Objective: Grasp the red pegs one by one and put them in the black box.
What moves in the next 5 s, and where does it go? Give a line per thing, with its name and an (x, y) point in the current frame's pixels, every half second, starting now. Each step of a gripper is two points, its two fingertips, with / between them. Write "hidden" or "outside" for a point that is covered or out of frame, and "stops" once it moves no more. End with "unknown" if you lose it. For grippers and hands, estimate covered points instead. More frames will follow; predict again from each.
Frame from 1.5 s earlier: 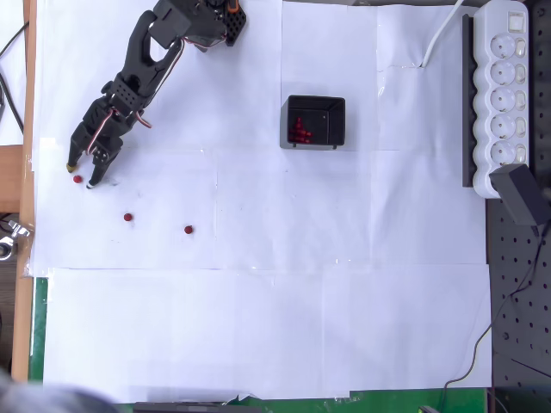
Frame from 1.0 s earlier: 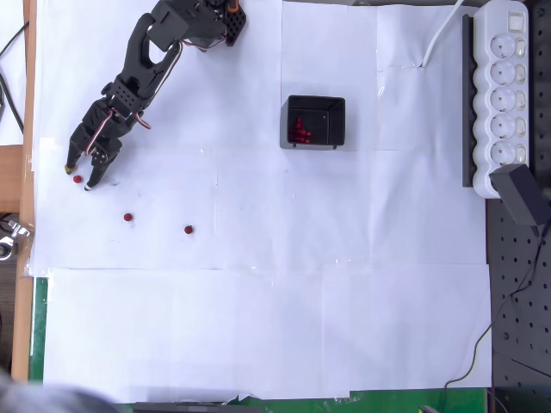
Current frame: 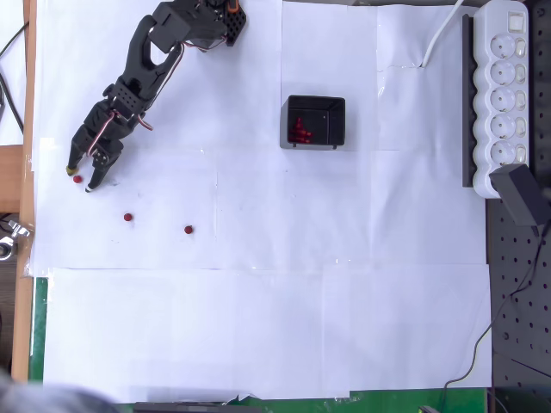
red peg: (77, 179) (100, 168) (122, 158) (177, 145) (280, 127) (313, 126) hidden (307, 129) stops
black robot gripper: (71, 173)/(88, 190) (93, 164)/(108, 176) (116, 155)/(128, 162) (171, 143)/(182, 147) (273, 126)/(287, 129) (308, 124)/(330, 126) (292, 145)/(324, 147) (207, 186)/(239, 191) (185, 209)/(215, 215) (181, 219)/(210, 224) (181, 226)/(210, 231)

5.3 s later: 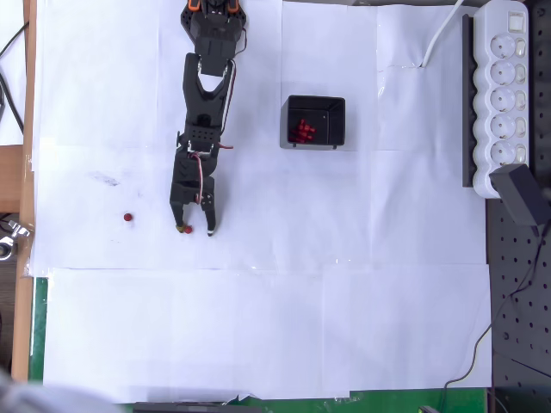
red peg: (189, 230) (189, 230) (187, 229) (244, 174) (291, 129) (294, 125) stops
black robot gripper: (181, 230)/(210, 234) (180, 230)/(201, 234) (180, 230)/(193, 231) (238, 175)/(251, 176) (286, 129)/(300, 130) (294, 120)/(316, 123) (253, 133)/(280, 139) (179, 160)/(210, 171) (128, 187)/(160, 200) (116, 206)/(149, 219) (117, 211)/(149, 225)

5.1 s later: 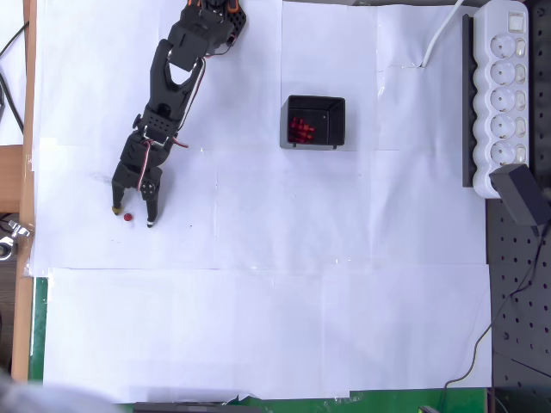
red peg: (128, 217) (128, 217) (132, 220) (135, 222) hidden (308, 122) hidden hidden hidden hidden (309, 121)
black robot gripper: (117, 213)/(150, 225) (118, 217)/(151, 230) (124, 219)/(145, 228) (129, 221)/(140, 225) (166, 172)/(177, 175) (301, 124)/(314, 121) (305, 128)/(327, 126) (308, 131)/(339, 131) (292, 130)/(328, 131) (236, 120)/(254, 122) (204, 107)/(212, 109)

